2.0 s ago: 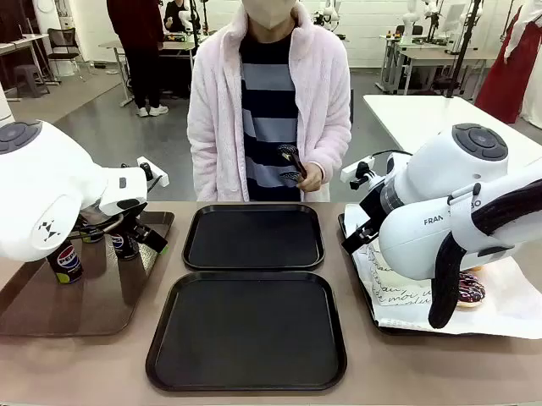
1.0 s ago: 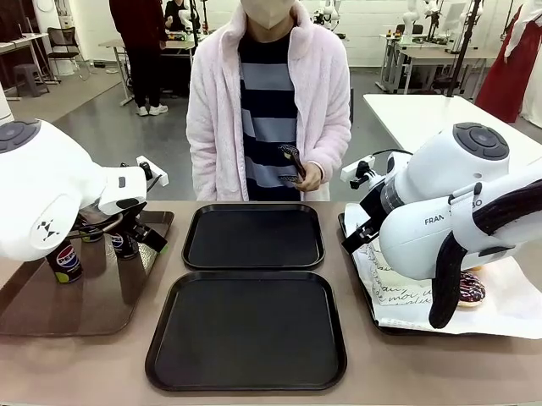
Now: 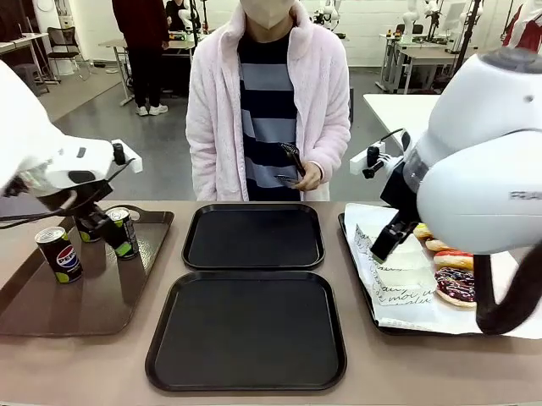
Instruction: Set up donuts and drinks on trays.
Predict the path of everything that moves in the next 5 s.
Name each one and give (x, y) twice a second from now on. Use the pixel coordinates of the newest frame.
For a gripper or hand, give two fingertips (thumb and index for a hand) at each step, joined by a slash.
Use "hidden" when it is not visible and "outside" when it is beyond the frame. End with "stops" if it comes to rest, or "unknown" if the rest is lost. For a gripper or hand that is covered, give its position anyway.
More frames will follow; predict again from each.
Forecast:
yellow-iced donut: (434, 231) (434, 231) (434, 231) (434, 231) (434, 231) (434, 231) (434, 231) (434, 231) (427, 223) (408, 190) (395, 174)
white paper box with script: (384, 239) (384, 239) (384, 239) (384, 239) (384, 239) (384, 239) (384, 239) (384, 239) (384, 239) (384, 239) (370, 220)
metal tongs: (294, 167) (293, 167) (293, 167) (292, 167) (292, 169) (302, 172) (364, 181) (448, 199) (440, 197) (406, 181) (391, 171)
hand on the left: outside outside outside outside outside outside outside outside (243, 199)/(239, 207) (335, 209)/(340, 230) (349, 205)/(352, 219)
hand on the right: (299, 171)/(290, 185) (299, 171)/(290, 186) (299, 171)/(290, 186) (299, 171)/(290, 186) (299, 171)/(290, 187) (312, 170)/(306, 189) (372, 174)/(375, 189) (441, 187)/(462, 194) (433, 189)/(450, 196) (396, 176)/(414, 180) (381, 167)/(396, 172)
robot's left gripper: (127, 250)/(102, 228) (109, 252)/(86, 229) (111, 227)/(93, 225) (38, 169)/(50, 202) outside outside stops
robot's right gripper: (403, 230)/(375, 257) (420, 233)/(392, 262) (418, 233)/(392, 240) (487, 214)/(477, 180) (539, 238)/outside outside outside stops

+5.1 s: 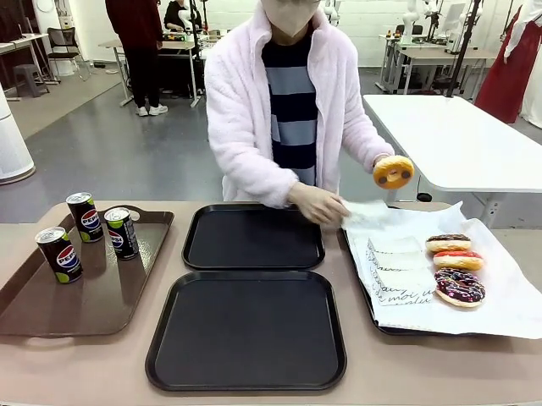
Pepsi can: (58, 255) (58, 255) (58, 255) (58, 255) (58, 255) (58, 255) (58, 255) (58, 255) (50, 244) (59, 225) (111, 218)
yellow-iced donut: (393, 172) (331, 166) (260, 175) (262, 197) (284, 239) stops
chocolate-iced donut: (448, 244) (448, 244) (448, 244) (448, 244) (448, 244) (448, 244) (448, 244) (448, 244) (448, 244) (445, 238) (438, 221)
white paper box with script: (366, 215) (263, 193) (260, 192) (263, 211) (285, 248) stops
metal tongs: (389, 169) (345, 168) (298, 169) (321, 166) (334, 173) (318, 178) (305, 177) (304, 178) (366, 189) (440, 202) (433, 196)
hand on the left: (347, 204)/(350, 215) (245, 176)/(245, 188) (242, 175)/(241, 187) (246, 189)/(245, 202) (268, 229)/(266, 247) (216, 190)/(213, 196) (210, 189)/(208, 195) (209, 186)/(207, 192) (220, 182)/(219, 189) (242, 179)/(242, 186) (268, 178)/(271, 186)
hand on the right: (379, 165)/(394, 171) (353, 164)/(349, 177) (313, 161)/(308, 173) (324, 169)/(322, 183) (327, 167)/(328, 182) (314, 172)/(314, 188) (304, 173)/(302, 188) (305, 175)/(302, 190) (361, 184)/(368, 195) (426, 193)/(446, 197) (422, 188)/(440, 192)
robot's left gripper: outside outside (40, 186)/outside (68, 221)/(25, 226) (66, 238)/(24, 239) (74, 242)/(34, 243) (76, 249)/(46, 249) (72, 250)/(52, 250) (67, 245)/(42, 245) (70, 208)/(41, 203) (163, 206)/(139, 201)

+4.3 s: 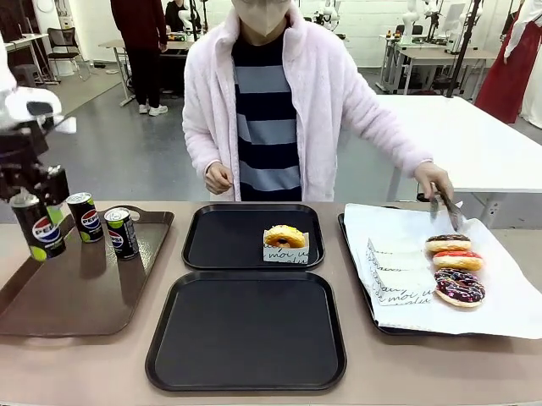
Pepsi can: (38, 228) (90, 221) (142, 214) (184, 208) (185, 206) (196, 200) (151, 212) (120, 219) (139, 209) (144, 206) (92, 226)
chocolate-iced donut: (448, 244) (441, 228) (434, 211) (413, 192) (395, 181) (368, 173) (305, 171) (253, 172) (245, 183) (272, 280) (287, 329)
white paper box with script: (395, 253) (395, 253) (394, 254) (394, 254) (385, 245) (277, 189) (262, 187) (249, 186) (246, 194) (277, 291) (289, 338)
metal tongs: (443, 205) (436, 198) (428, 192) (409, 182) (391, 173) (372, 167) (323, 164) (286, 162) (297, 161) (323, 165) (328, 168)
hand on the left: (232, 179)/(230, 186) (258, 179)/(259, 186) (284, 178)/(288, 186) (345, 198)/(350, 209) (368, 228)/(365, 242) (260, 174)/(261, 190) (245, 170)/(247, 185) (232, 169)/(234, 182) (228, 181)/(229, 192) (255, 272)/(251, 299) (263, 302)/(248, 334)
hand on the right: (428, 195)/(449, 200) (423, 190)/(442, 194) (419, 185)/(436, 188) (401, 177)/(419, 179) (383, 167)/(399, 169) (365, 160)/(383, 166) (331, 156)/(337, 166) (305, 154)/(302, 168) (311, 157)/(309, 174) (319, 159)/(324, 174) (319, 160)/(327, 176)
robot's left gripper: (55, 225)/(28, 223) (125, 204)/(99, 198) (191, 203)/(170, 200) (196, 203)/(176, 200) (198, 202)/(178, 198) (206, 199)/(187, 192) (118, 217)/(103, 205) (131, 217)/(116, 206) (149, 206)/(131, 197) (170, 203)/(151, 194) (90, 232)/(78, 214)

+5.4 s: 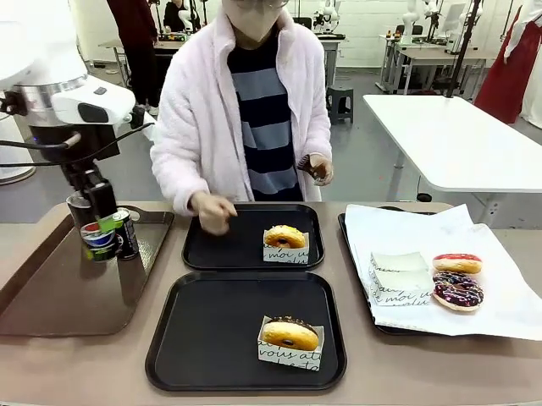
Pepsi can: (93, 227) (185, 211) (196, 217) (208, 224) (215, 228) stops
red-iced donut: (457, 264) (457, 264) (457, 264) (457, 264) (457, 264) (457, 264) (457, 264) (457, 264) (453, 258) (429, 227) (395, 200)
white paper box with script: (399, 269) (399, 269) (399, 269) (399, 269) (392, 258) (376, 232) (343, 205) (268, 181) (270, 178) (273, 181) (274, 184)
metal tongs: (313, 169) (282, 171) (305, 171) (329, 171) (347, 171) (358, 171) (370, 174) (406, 188) (469, 209) (445, 198) (413, 187)
hand on the left: (235, 212)/(227, 221) (230, 172)/(225, 176) (250, 173)/(245, 178) (270, 175)/(265, 179) (293, 181)/(289, 188) (320, 193)/(318, 207) (324, 196)/(324, 214) (250, 170)/(251, 185) (253, 169)/(254, 183) (255, 170)/(256, 185) (257, 170)/(258, 186)
hand on the right: (313, 164)/(318, 180) (290, 169)/(291, 186) (310, 169)/(311, 185) (329, 168)/(330, 184) (344, 167)/(346, 183) (351, 167)/(357, 181) (361, 169)/(371, 182) (395, 179)/(415, 191) (466, 193)/(491, 203) (446, 185)/(466, 195) (419, 177)/(432, 186)
robot's left gripper: (111, 227)/(98, 211) (199, 210)/(181, 201) (224, 215)/(205, 207) (227, 223)/(208, 217) (229, 227)/(205, 219) (233, 222)/(202, 212) (233, 210)/(199, 200) (228, 204)/(192, 194) (229, 206)/(194, 196) (199, 202)/(164, 194) (119, 194)/(82, 188)

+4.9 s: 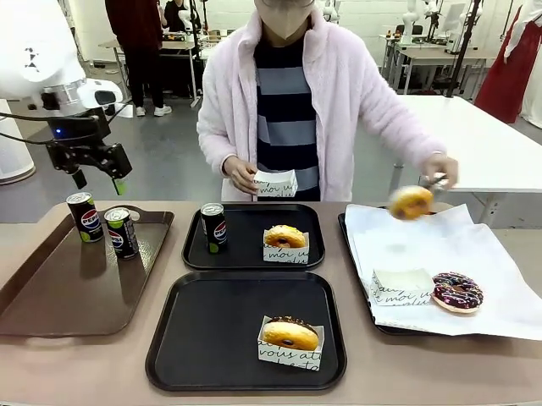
Pepsi can: (122, 233) (122, 233) (122, 233) (122, 233) (122, 233) (122, 233) (122, 234) (122, 234) (100, 221) (68, 221) (65, 224)
red-iced donut: (411, 203) (331, 188) (267, 176) (266, 181) (272, 194) (279, 207) (283, 215) stops
white paper box with script: (275, 184) (271, 188) (268, 191) (266, 193) (273, 205) (280, 216) (284, 222) stops
metal tongs: (426, 189) (362, 176) (309, 164) (308, 159) (313, 162) (319, 165) (317, 168) (313, 169) (330, 173) (399, 209) (442, 242)
hand on the left: (257, 170)/(258, 186) (255, 170)/(255, 185) (253, 169)/(251, 183) (249, 170)/(246, 181) (243, 169)/(241, 177) (237, 167)/(235, 174) (228, 164)/(226, 169) (224, 161)/(221, 166) (241, 154)/(238, 159) (257, 150)/(254, 155) (254, 150)/(252, 155)
hand on the right: (430, 179)/(446, 188) (372, 166)/(376, 178) (327, 157)/(321, 171) (329, 161)/(322, 175) (325, 163)/(318, 178) (321, 164)/(314, 182) (314, 165)/(308, 184) (311, 165)/(305, 184) (323, 168)/(324, 185) (384, 196)/(398, 209) (424, 222)/(437, 235)
robot's left gripper: (123, 193)/(87, 188) (126, 198)/(88, 192) (125, 197)/(87, 191) (128, 202)/(90, 197) (133, 212)/(94, 208) (140, 223)/(103, 221) (135, 228)/(111, 227) (129, 234)/(115, 233) (120, 216)/(95, 213) (77, 221)/(51, 214) (77, 224)/(52, 217)

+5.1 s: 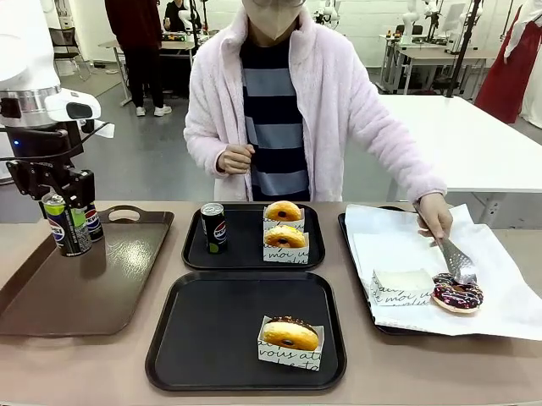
Pepsi can: (66, 224) (91, 219) (151, 232) (195, 238) (212, 239) (200, 246) (174, 254) (156, 255) (149, 244) (185, 255) (204, 266)
chocolate donut with colourful sprinkles: (457, 293) (460, 268) (416, 194) (391, 155) (328, 151) (291, 188) (293, 249) (293, 287) stops
white paper box with script: (402, 288) (402, 288) (403, 288) (385, 242) (320, 192) (287, 211) (291, 265) (293, 298) stops
metal tongs: (447, 247) (445, 236) (396, 185) (376, 158) (346, 150) (336, 147) (353, 145) (359, 148) (349, 158) (329, 163) (323, 165)
hand on the left: (253, 150)/(251, 156) (263, 147)/(259, 153) (330, 253)/(355, 255) (355, 239)/(371, 248) (301, 180)/(306, 194) (268, 195)/(272, 211) (273, 241)/(273, 265) (267, 243)/(263, 266) (243, 179)/(238, 188) outside outside
hand on the right: (430, 227)/(442, 239) (426, 218)/(440, 227) (382, 177)/(391, 189) (364, 158)/(370, 172) (352, 152)/(352, 165) (349, 150)/(346, 162) (355, 150)/(356, 164) (354, 153)/(355, 169) (343, 162)/(339, 178) (321, 163)/(319, 179) (313, 163)/(310, 180)
robot's left gripper: (78, 224)/(52, 217) (106, 216)/(81, 213) (165, 228)/(140, 223) (208, 239)/(184, 230) (227, 243)/(204, 232) (227, 244)/(204, 233) (227, 254)/(205, 244) (102, 264)/(84, 247) (130, 251)/(108, 238) (200, 260)/(177, 250) (215, 268)/(192, 259)

